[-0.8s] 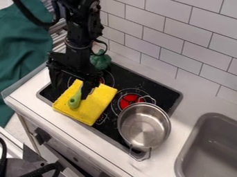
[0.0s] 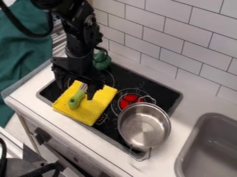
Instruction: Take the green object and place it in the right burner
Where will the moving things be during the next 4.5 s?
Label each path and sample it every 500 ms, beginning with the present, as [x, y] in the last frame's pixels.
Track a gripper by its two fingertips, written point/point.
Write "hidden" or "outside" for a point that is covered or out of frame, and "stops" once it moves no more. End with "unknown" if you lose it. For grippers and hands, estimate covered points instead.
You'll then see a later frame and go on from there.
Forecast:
green-handled spatula: [82, 93] [82, 93] [82, 93] [80, 93] [81, 85] [101, 78] [133, 77] [149, 84] [150, 88] [150, 88]
steel pot: [144, 127] [144, 127] [144, 127] [144, 127] [144, 127] [144, 127] [144, 127] [143, 127] [140, 131] [140, 131]
black robot gripper: [62, 90]/[90, 99] [60, 94]/[87, 102] [60, 99]/[84, 107] [65, 99]/[79, 104] [68, 93]/[79, 97] [89, 85]/[99, 90] [121, 83]/[131, 89] [134, 89]/[148, 95] [121, 89]/[148, 100] [98, 76]/[120, 86]

